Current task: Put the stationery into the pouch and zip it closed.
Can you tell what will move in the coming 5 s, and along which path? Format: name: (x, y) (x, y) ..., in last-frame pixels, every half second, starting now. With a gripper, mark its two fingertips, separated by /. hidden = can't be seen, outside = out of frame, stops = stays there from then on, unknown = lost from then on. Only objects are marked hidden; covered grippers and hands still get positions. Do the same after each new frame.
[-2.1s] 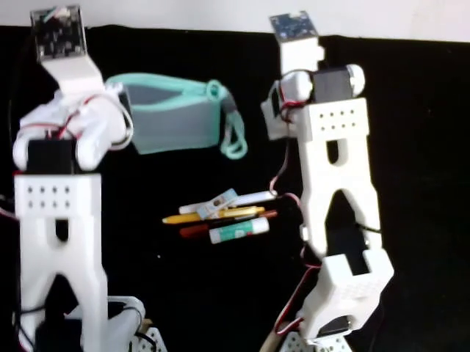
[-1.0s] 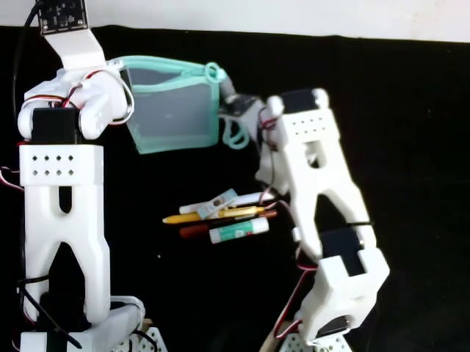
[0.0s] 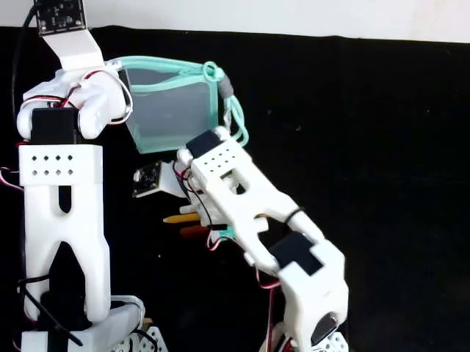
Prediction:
small light blue eraser: hidden hidden hidden hidden hidden hidden hidden hidden (138, 37) (142, 53) hidden
yellow pen: (214, 215) (209, 209) (205, 202) (202, 195) (206, 184) (210, 173) (208, 199) (201, 250) (194, 298) stops
white pen: (228, 202) (226, 210) (224, 217) stops
black marker with red-brown cap: (228, 223) (228, 229) (228, 235) stops
green and white glue stick: (239, 230) (248, 253) (256, 275) (262, 293) stops
right gripper: (219, 220)/(216, 197) (215, 214)/(214, 195) (211, 208)/(212, 192) (209, 201)/(211, 188) (210, 190)/(215, 178) (211, 178)/(220, 168) (194, 146)/(206, 136) (164, 98)/(181, 89) (135, 56)/(155, 48) (139, 70)/(157, 62) (140, 72)/(169, 63)

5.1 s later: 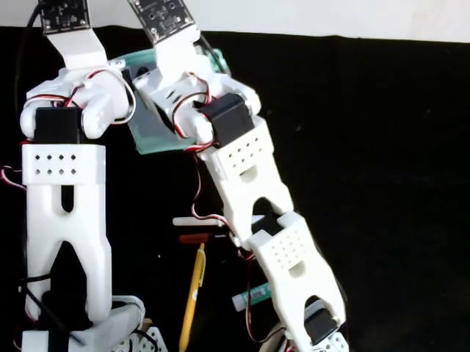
yellow pen: (192, 298) (192, 298) (192, 298) (192, 298) (192, 298) (192, 298) (192, 298) (192, 298) (192, 298) (188, 293) (176, 272)
right gripper: (140, 72)/(171, 62) (175, 54)/(204, 45) (198, 74)/(227, 66) (190, 141)/(217, 129) (201, 204)/(224, 190) (196, 230)/(220, 220) (192, 249)/(216, 241) (188, 267)/(213, 261) (192, 268)/(211, 267) (187, 263)/(197, 263) (174, 237)/(185, 237)

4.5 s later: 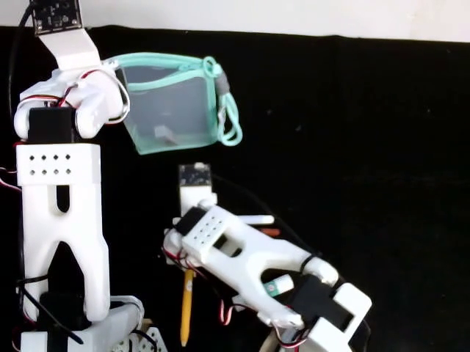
yellow pen: (188, 293) (176, 272) (166, 268) (163, 268) (163, 268) (163, 268) (163, 268) (164, 268) (161, 270) (162, 246) (195, 206)
right gripper: (187, 263)/(197, 263) (174, 237)/(185, 237) (163, 233)/(178, 233) (160, 235)/(183, 235) (161, 240)/(187, 240) (156, 249)/(182, 248) (157, 252)/(179, 250) (159, 252)/(173, 250) (157, 251)/(167, 251) (159, 225)/(170, 227) (197, 180)/(208, 183)

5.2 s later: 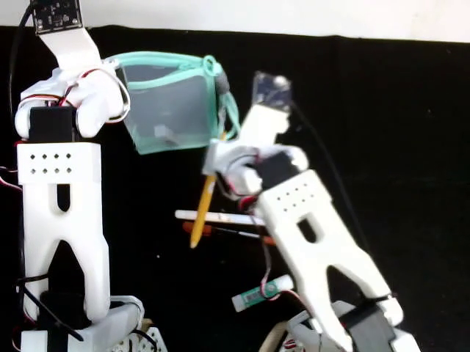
yellow pen: (209, 189) (216, 97) (188, 26) (158, 4) (163, 21) (161, 57) (165, 95) (173, 119) stops
right gripper: (212, 162)/(223, 166) (219, 64)/(232, 66) (208, 9)/(223, 10) outside (167, 0)/(181, 1) (158, 28)/(176, 29) (156, 52)/(180, 52) (163, 56)/(196, 55) (173, 67)/(206, 63) (181, 62)/(212, 57) (205, 84)/(235, 78)

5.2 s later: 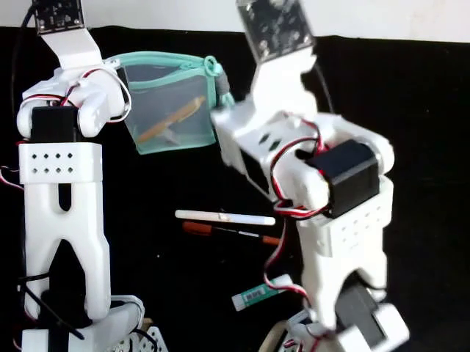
green and white glue stick: (262, 293) (262, 293) (262, 293) (262, 293) (262, 293) (262, 293) (262, 292) (262, 292) hidden (234, 209) (205, 136)
right gripper: (217, 115)/(248, 107) (239, 201)/(265, 194) (249, 247)/(264, 231) (255, 281)/(262, 259) (258, 297)/(256, 273) (260, 305)/(254, 282) (259, 303)/(254, 283) (254, 298)/(251, 280) (239, 270)/(243, 253) (222, 211)/(236, 198) (192, 139)/(210, 127)

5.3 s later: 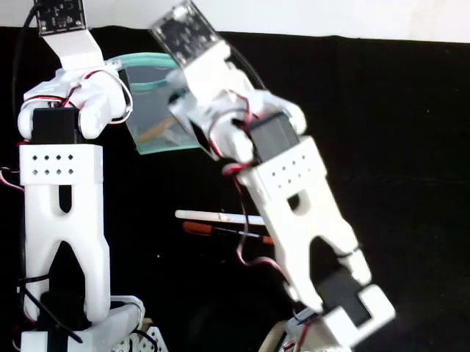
green and white glue stick: (189, 98) (162, 44) (149, 42) (147, 81) (154, 118) stops
right gripper: (175, 100)/(196, 89) (146, 48)/(168, 35) (134, 47)/(155, 35) (134, 70)/(156, 58) (142, 68)/(170, 55) (159, 61)/(188, 46) (175, 100)/(202, 84) (191, 151)/(213, 134) (206, 200)/(222, 183) (211, 223)/(220, 202) (213, 231)/(217, 208)

